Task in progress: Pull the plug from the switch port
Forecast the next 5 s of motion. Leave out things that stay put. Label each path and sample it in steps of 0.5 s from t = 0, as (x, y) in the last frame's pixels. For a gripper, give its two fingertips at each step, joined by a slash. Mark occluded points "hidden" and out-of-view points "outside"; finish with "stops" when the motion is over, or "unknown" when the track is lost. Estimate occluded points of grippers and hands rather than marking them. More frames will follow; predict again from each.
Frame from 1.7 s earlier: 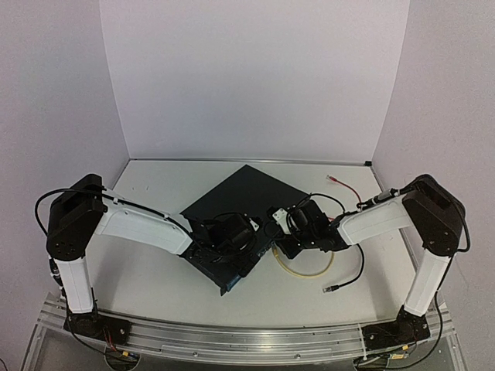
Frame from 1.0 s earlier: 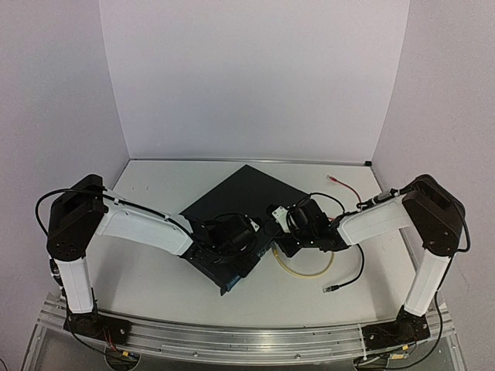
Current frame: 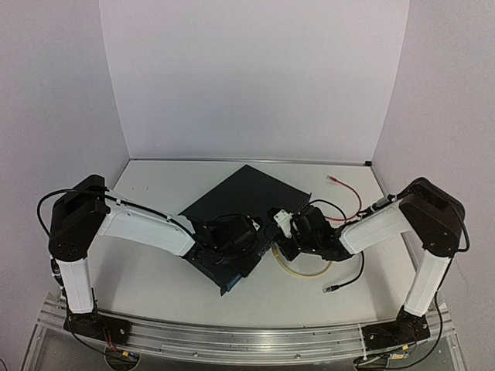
small silver transceiver plug: (274, 240) (276, 242) (276, 242) (276, 242) (276, 242) (276, 242) (276, 242) (276, 242) (279, 242) (289, 240) (325, 235)
right gripper: (275, 243)/(276, 240) (277, 244)/(278, 242) (280, 248)/(281, 245) (281, 252)/(284, 247) (279, 249)/(282, 244) (276, 246)/(280, 242) (275, 245)/(279, 241) (276, 244)/(278, 241) (280, 245)/(283, 242) (293, 245)/(295, 242) (326, 239)/(329, 236)

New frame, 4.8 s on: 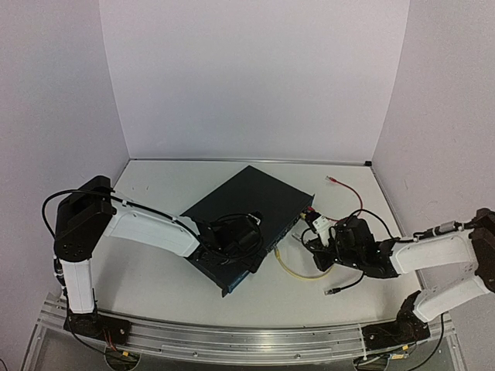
small silver transceiver plug: (299, 238) (356, 232) (368, 240) stops
left gripper: (261, 259)/(265, 255) (260, 257)/(264, 254) (259, 257)/(263, 253) (258, 256)/(262, 252) (253, 253)/(256, 249) (251, 251)/(254, 247) stops
right gripper: (303, 243)/(306, 240) (353, 235)/(355, 232) (364, 241)/(367, 240) (353, 239)/(351, 234) (310, 241)/(307, 235) (288, 243)/(287, 237) (283, 241)/(284, 236) stops

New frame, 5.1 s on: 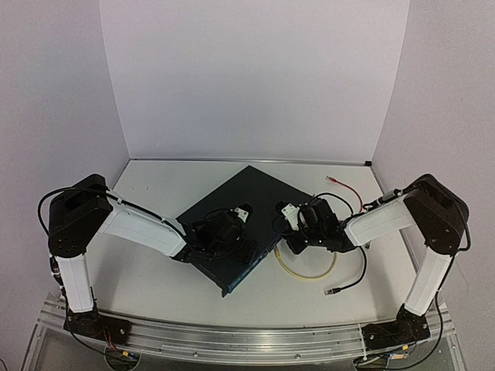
dark network switch: (237, 226) (237, 226) (237, 226) (237, 226) (237, 226) (237, 226) (237, 226) (237, 226) (237, 226) (238, 226) (247, 231)
small silver transceiver plug: (282, 237) (282, 237) (282, 237) (282, 237) (282, 237) (282, 237) (282, 237) (282, 237) (282, 237) (283, 238) (298, 244)
red ethernet cable: (343, 204) (343, 204) (343, 204) (343, 204) (343, 204) (343, 204) (343, 204) (343, 204) (343, 204) (344, 205) (355, 215)
yellow ethernet cable: (309, 251) (309, 251) (309, 251) (309, 251) (309, 251) (309, 251) (309, 251) (309, 251) (309, 251) (310, 253) (317, 264)
black ethernet cable: (343, 255) (343, 255) (343, 255) (343, 255) (343, 255) (343, 255) (343, 255) (343, 255) (343, 255) (344, 257) (351, 271)
left gripper: (253, 248)/(257, 244) (254, 247)/(258, 243) (255, 246)/(259, 242) (255, 246)/(259, 242) (255, 246)/(259, 242) (255, 246)/(259, 242) (256, 244)/(260, 240) (256, 243)/(260, 240) (256, 243)/(260, 240) (258, 243)/(262, 240) (264, 243)/(268, 239)
right gripper: (282, 238)/(283, 236) (283, 240)/(285, 237) (289, 248)/(291, 243) (284, 244)/(288, 239) (281, 240)/(285, 236) (281, 240)/(284, 236) (283, 244)/(287, 239) (281, 239)/(284, 235) (282, 238)/(284, 236) (284, 240)/(287, 238) (300, 248)/(302, 245)

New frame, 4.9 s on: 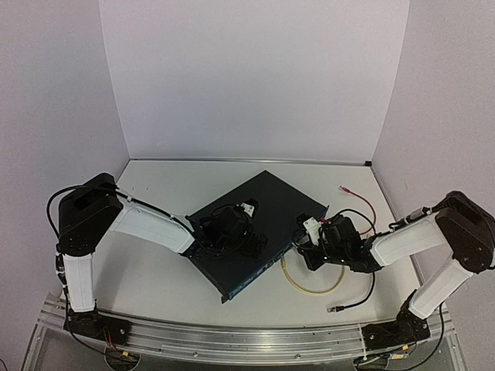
small silver transceiver plug: (295, 245) (316, 238) (351, 244) (383, 256) (384, 260) stops
left gripper: (264, 243)/(268, 240) (266, 241)/(270, 237) (267, 239)/(271, 235) (268, 237)/(271, 233) (281, 237)/(284, 234) (288, 247)/(291, 243) stops
right gripper: (297, 249)/(299, 246) (319, 244)/(322, 241) (350, 247)/(353, 245) (379, 257)/(383, 256) (375, 258)/(380, 255) (356, 242)/(353, 237) (314, 240)/(311, 235) (304, 239)/(304, 234) stops

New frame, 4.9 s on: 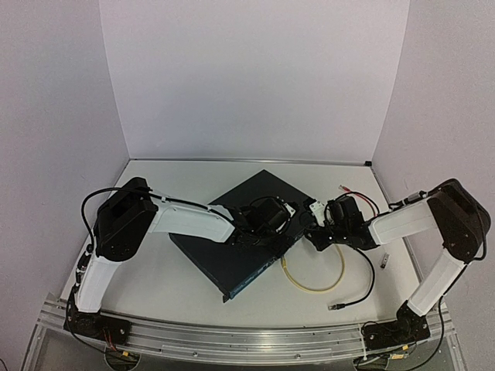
left gripper: (289, 244)/(293, 240) (289, 244)/(293, 240) (290, 243)/(294, 240) (290, 243)/(294, 239) (291, 242)/(294, 238) (291, 241)/(295, 237) (291, 241)/(295, 237) (291, 241)/(295, 237) (291, 241)/(295, 237) (291, 240)/(295, 236) (285, 227)/(288, 223)

